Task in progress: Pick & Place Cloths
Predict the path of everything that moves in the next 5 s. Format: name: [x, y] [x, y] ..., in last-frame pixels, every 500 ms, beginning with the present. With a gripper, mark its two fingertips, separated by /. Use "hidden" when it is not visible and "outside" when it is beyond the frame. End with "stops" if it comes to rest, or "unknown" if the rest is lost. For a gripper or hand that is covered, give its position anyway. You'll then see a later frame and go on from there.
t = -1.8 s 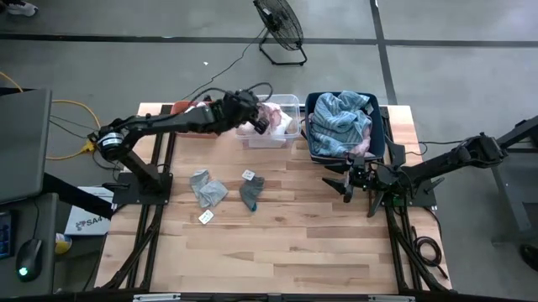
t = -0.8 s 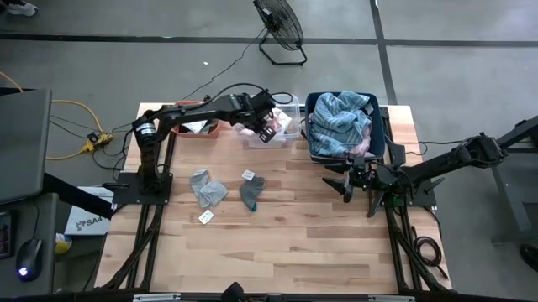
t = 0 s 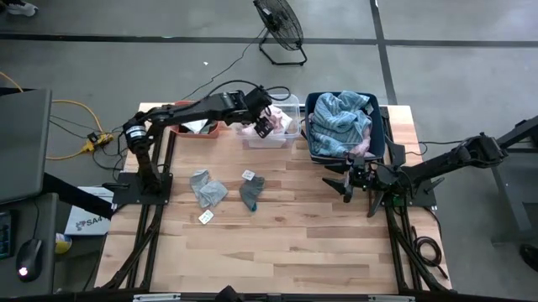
light gray sock: [208, 190] [208, 190] [208, 190] [208, 190] [208, 190] [209, 190] [213, 187] [221, 177] [220, 166] [212, 142] [203, 117]
robot's left gripper: [254, 110]/[263, 121] [245, 109]/[255, 121] [224, 135]/[234, 148] [204, 167]/[213, 179] [196, 179]/[206, 189] [200, 187]/[209, 196] [204, 189]/[207, 191] [220, 181]/[220, 181] [219, 169]/[219, 169] [207, 143]/[207, 143] [194, 118]/[194, 118]

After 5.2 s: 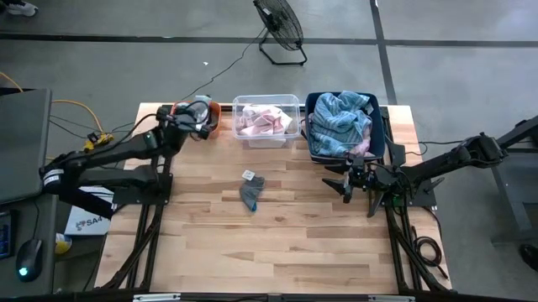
light gray sock: [200, 107] [203, 109] [202, 116] stops
robot's left gripper: [191, 109]/[191, 110] [197, 113]/[197, 113] [199, 123]/[200, 124] [195, 121]/[203, 123] [187, 115]/[199, 118] [199, 115]/[199, 115] [195, 119]/[195, 119] [192, 113]/[199, 116] [201, 125]/[211, 134] [227, 164]/[228, 179] [245, 182]/[243, 196]

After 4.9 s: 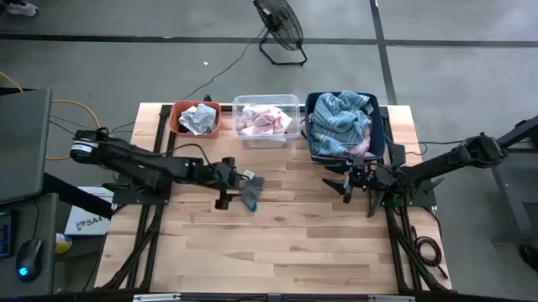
dark gray sock with teal toe: [251, 192] [251, 192] [251, 190] [251, 188] [246, 183] [229, 168] [211, 153] [201, 136] [200, 129] [199, 121] [198, 118]
robot's left gripper: [243, 179]/[241, 193] [251, 186]/[249, 200] [250, 191]/[249, 198] [249, 194]/[248, 194] [243, 189]/[243, 189] [229, 168]/[229, 168] [211, 153]/[211, 154] [199, 137]/[199, 137] [192, 117]/[192, 117] [193, 117]/[193, 117] [198, 122]/[198, 122]

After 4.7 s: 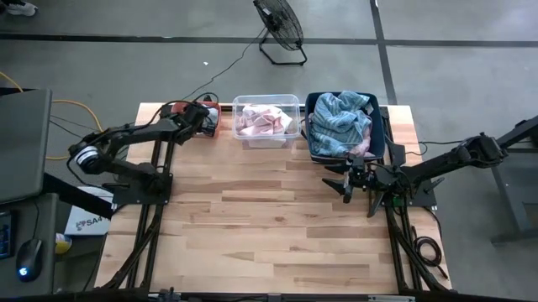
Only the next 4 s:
robot's left gripper: [196, 119]/[196, 119] [197, 121]/[199, 122] [194, 116]/[207, 121] [181, 113]/[194, 116] [191, 113]/[203, 119] [219, 142]/[224, 155] [214, 160]/[217, 175] [213, 168]/[213, 182] [213, 169]/[213, 184]

